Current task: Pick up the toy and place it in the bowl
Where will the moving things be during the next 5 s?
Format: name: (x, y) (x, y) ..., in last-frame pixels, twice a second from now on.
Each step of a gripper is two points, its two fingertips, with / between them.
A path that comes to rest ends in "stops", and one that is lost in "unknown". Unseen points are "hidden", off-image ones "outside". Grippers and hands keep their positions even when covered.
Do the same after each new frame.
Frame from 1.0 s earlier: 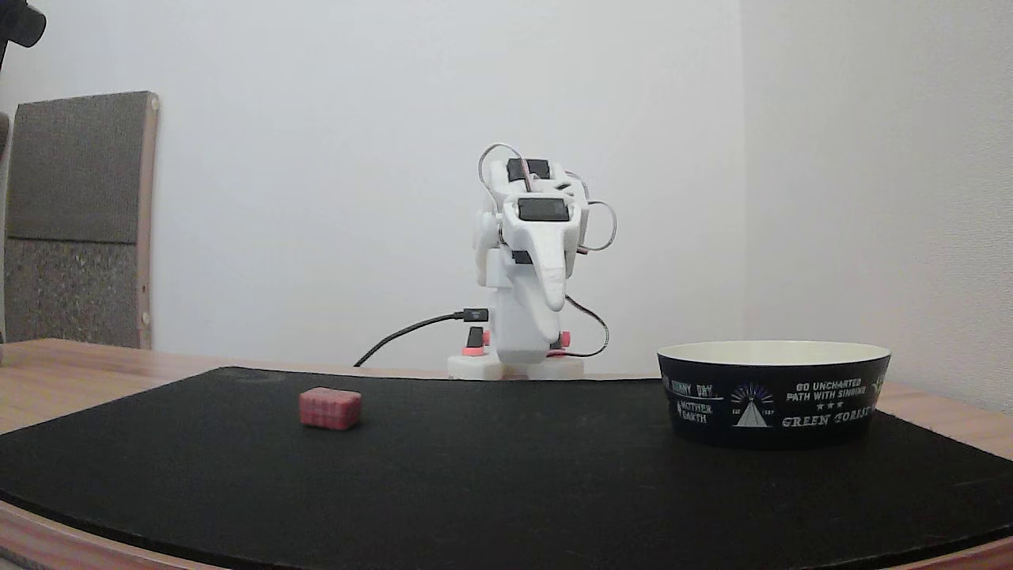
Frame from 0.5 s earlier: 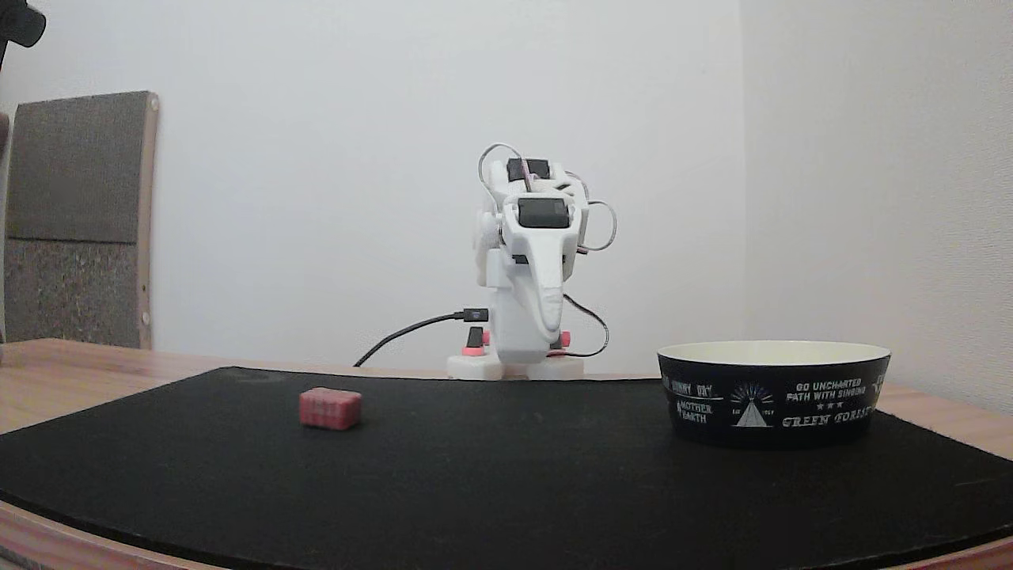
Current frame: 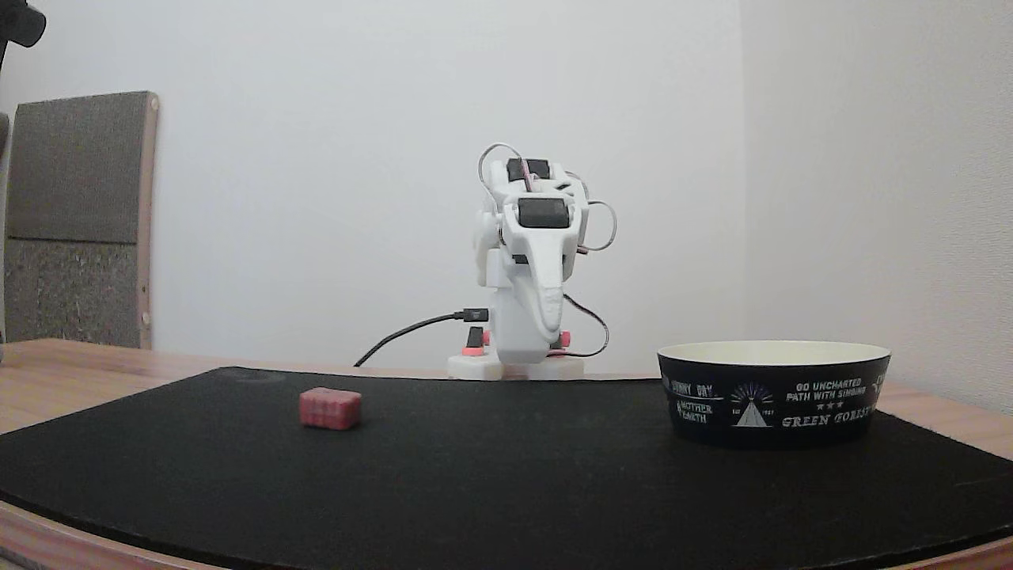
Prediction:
pink toy block: (331, 409) (331, 409) (331, 409) (331, 409) (331, 409) (331, 409) (331, 409) (331, 409) (328, 410) (321, 410) (414, 398)
white robot gripper: (554, 328)/(552, 342) (559, 238)/(551, 340) (462, 273)/(465, 332) (366, 309)/(379, 325) (322, 355)/(337, 350) (314, 409)/(325, 397) (309, 437)/(321, 420) (301, 440)/(323, 421) (302, 433)/(319, 421) (294, 430)/(312, 420) (399, 415)/(399, 409)

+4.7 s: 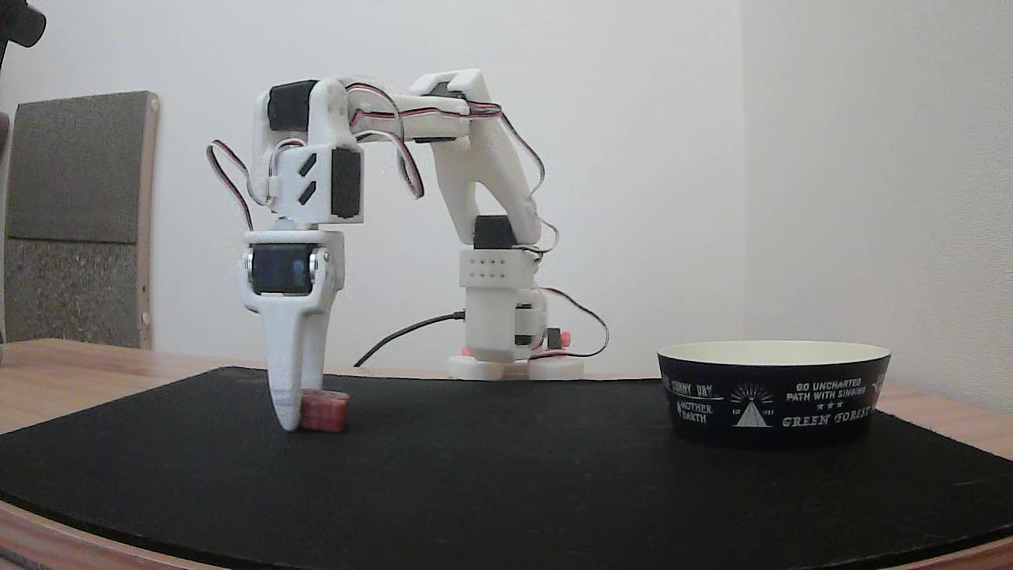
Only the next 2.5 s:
pink toy block: (318, 410) (478, 390) (638, 370) (734, 358) hidden hidden
white robot gripper: (290, 429)/(309, 420) (472, 405)/(458, 402) (654, 382)/(608, 384) (770, 310)/(690, 350) (624, 292)/(586, 323) (531, 337)/(530, 343)

